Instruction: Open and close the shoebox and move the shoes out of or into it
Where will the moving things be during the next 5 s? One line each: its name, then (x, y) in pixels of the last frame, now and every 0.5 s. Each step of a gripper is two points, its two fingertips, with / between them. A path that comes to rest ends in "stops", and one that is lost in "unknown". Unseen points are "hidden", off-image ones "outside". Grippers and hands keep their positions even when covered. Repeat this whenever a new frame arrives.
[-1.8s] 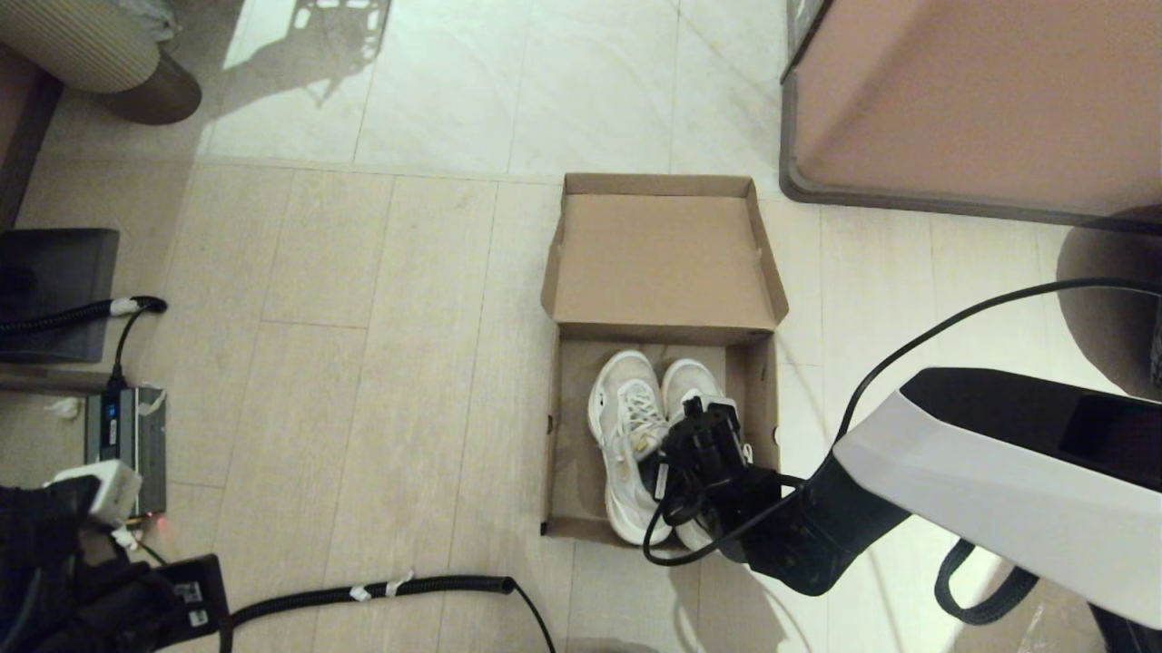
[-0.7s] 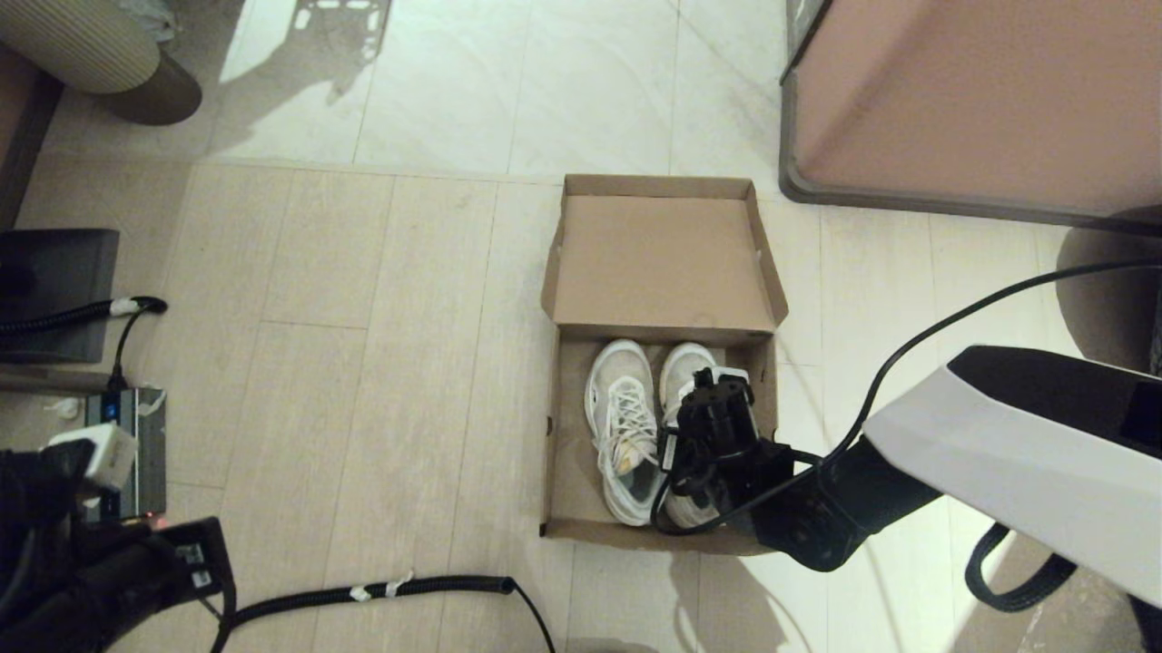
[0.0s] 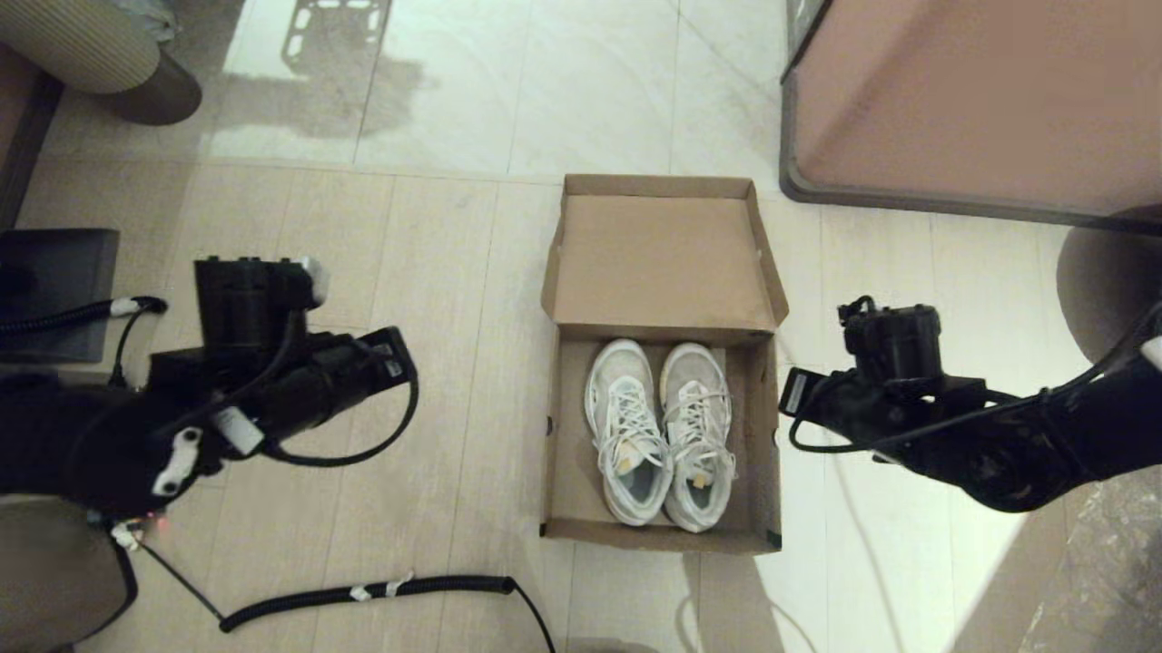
brown cardboard shoebox: (663, 365) (663, 365) (663, 365) (663, 365) (659, 367) (655, 370) (647, 383) (648, 398) stops
white sneaker: (625, 432) (625, 432) (625, 432) (625, 432) (624, 434) (623, 437) (613, 450) (609, 462) stops
white sneaker: (695, 437) (695, 437) (695, 437) (695, 437) (694, 437) (692, 437) (683, 451) (679, 470) stops
robot's left gripper: (392, 362)/(395, 361) (478, 299)/(480, 298) (500, 286)/(502, 285) (518, 299)/(519, 298) (527, 303)/(529, 302) (542, 314)/(543, 313) (542, 324)/(543, 323) (538, 334)/(539, 333) (534, 343)/(536, 342) stops
robot's right gripper: (793, 386)/(796, 386) (832, 313)/(834, 314) (794, 312)/(795, 314) (768, 302)/(768, 303) (757, 285)/(757, 287) (751, 295)/(750, 297) (738, 320)/(738, 322) (738, 344)/(738, 346) (770, 332)/(770, 334) (764, 341)/(764, 343) (753, 337)/(753, 339)

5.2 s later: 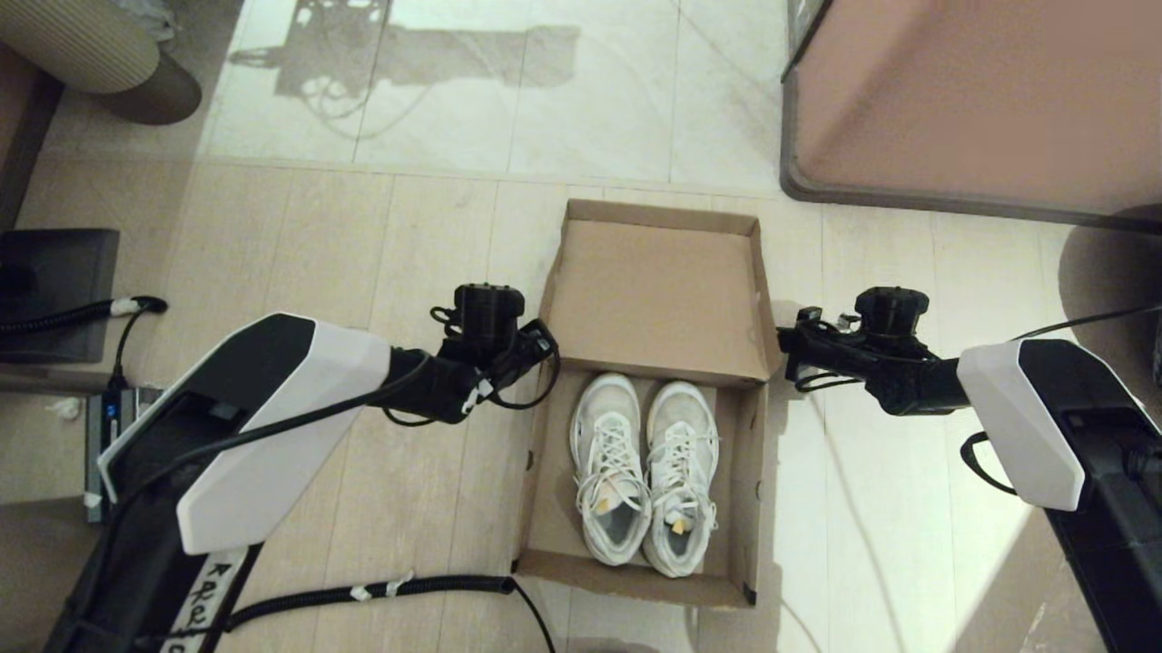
brown cardboard shoebox: (650, 404) (654, 396) (665, 372) (677, 354) (683, 346) (683, 345) (683, 345) (682, 346) (681, 346) (678, 359) (675, 371)
robot's left gripper: (540, 348)/(541, 347) (546, 351)/(548, 350) (549, 353)/(551, 352) (551, 352)/(553, 351) (550, 347)/(551, 346) (547, 339)/(549, 338) (545, 331)/(546, 330) (528, 300)/(530, 298) (496, 248)/(498, 246) (481, 223)/(482, 222) (493, 236)/(494, 234)
robot's right gripper: (753, 326)/(753, 328) (752, 316)/(752, 318) (757, 298)/(756, 300) (766, 269)/(765, 271) (776, 241)/(775, 243) (784, 218)/(783, 220) (788, 206)/(787, 209) (795, 190)/(794, 193) (804, 172)/(803, 175) (810, 162)/(808, 166) (813, 186)/(812, 190)

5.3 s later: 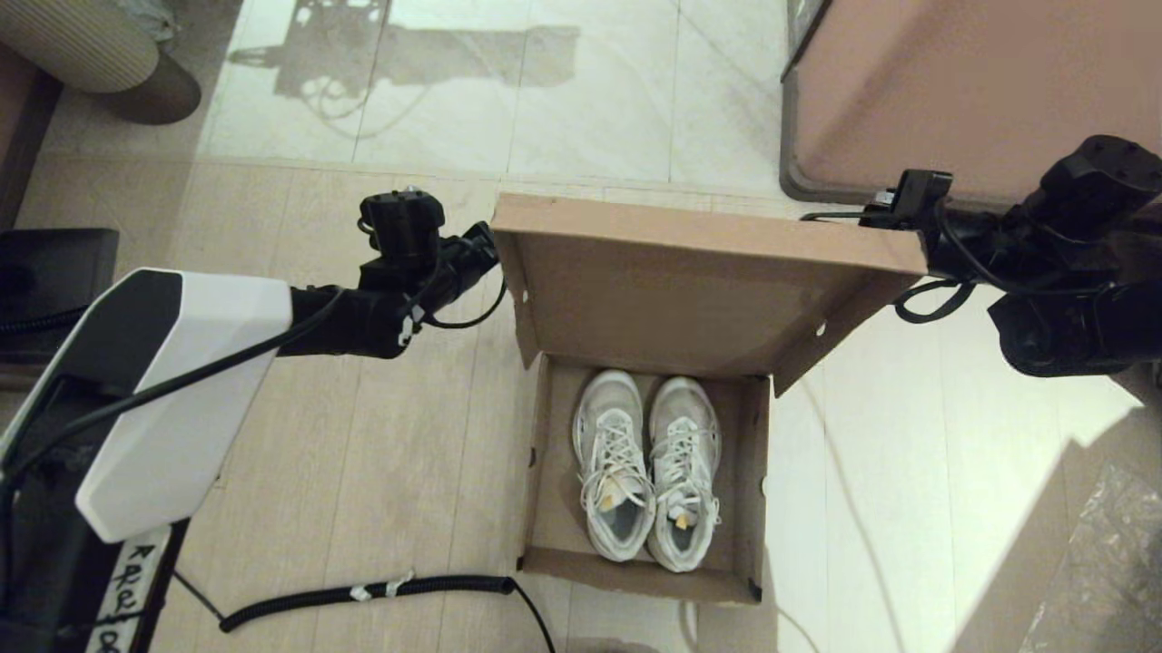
brown cardboard shoebox: (674, 379) (665, 417) (666, 453) (655, 474) stops
robot's left gripper: (498, 249)/(499, 248) (507, 253)/(509, 252) (533, 247)/(535, 246) (567, 233)/(569, 232) (551, 277)/(553, 276) (500, 344)/(503, 344) (456, 379)/(459, 379) (412, 415)/(415, 415) (444, 423)/(447, 424) (475, 434)/(477, 434) (479, 428)/(481, 429)
robot's right gripper: (805, 216)/(804, 219) (804, 267)/(803, 271) (828, 322)/(827, 327) (856, 378)/(855, 382) (883, 317)/(881, 320) (887, 395)/(887, 397) (854, 443)/(856, 444) (805, 492)/(807, 492) (827, 478)/(830, 479) (830, 483)/(832, 483) (817, 475)/(820, 476)

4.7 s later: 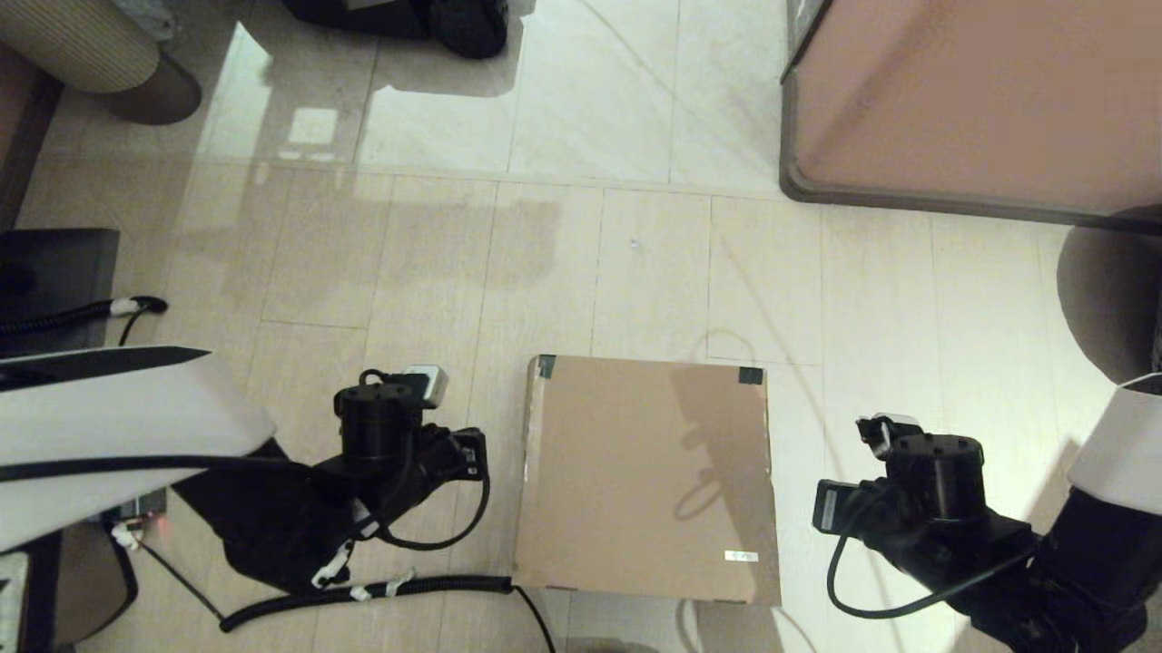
brown cardboard shoebox: (648, 479) (648, 479) (648, 479) (648, 479) (648, 479) (648, 479) (650, 479) (651, 469) (645, 443) (641, 429) (639, 424)
robot's left gripper: (473, 438)/(475, 438) (475, 426)/(477, 426) (480, 426)/(482, 426) (491, 427)/(493, 428) (497, 429)/(499, 429) (503, 433)/(505, 433) (513, 419)/(515, 419) (522, 408)/(524, 409) (524, 370)/(526, 370) (489, 351)/(491, 351) (486, 395)/(487, 395)
robot's right gripper: (823, 484)/(825, 484) (817, 473)/(819, 473) (816, 476)/(819, 476) (823, 478)/(825, 479) (827, 479)/(830, 480) (814, 476)/(817, 477) (791, 461)/(794, 461) (762, 443)/(764, 444) (742, 398)/(744, 398) (780, 381)/(782, 381) (806, 407)/(808, 407)

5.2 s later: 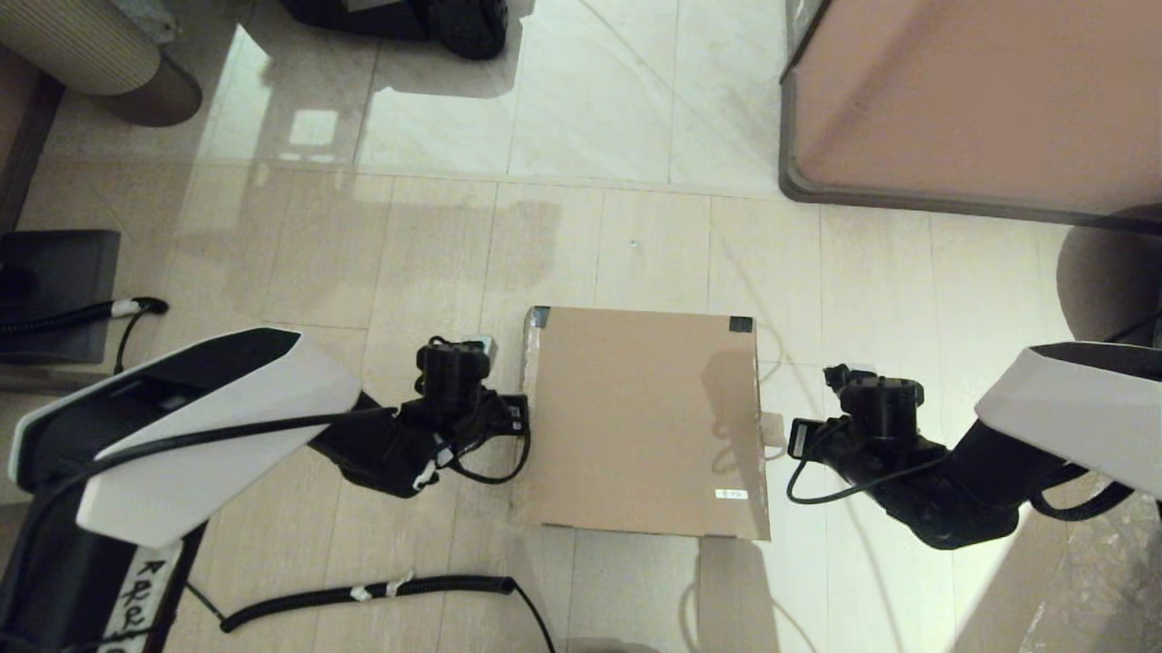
brown cardboard shoebox: (639, 424) (639, 424) (639, 411) (638, 396) (637, 381) stops
robot's left gripper: (504, 405)/(506, 405) (515, 405)/(517, 405) (524, 388)/(526, 388) (512, 357)/(514, 357) (454, 356)/(456, 356) (343, 365)/(345, 365) (243, 409)/(247, 409) (171, 613)/(175, 613) outside outside outside
robot's right gripper: (804, 422)/(806, 422) (766, 443)/(768, 443) (746, 419)/(748, 419) (759, 385)/(761, 385) (825, 363)/(828, 363) (938, 396)/(941, 396) (1033, 438)/(1037, 438) (1090, 607)/(1094, 607) outside outside outside

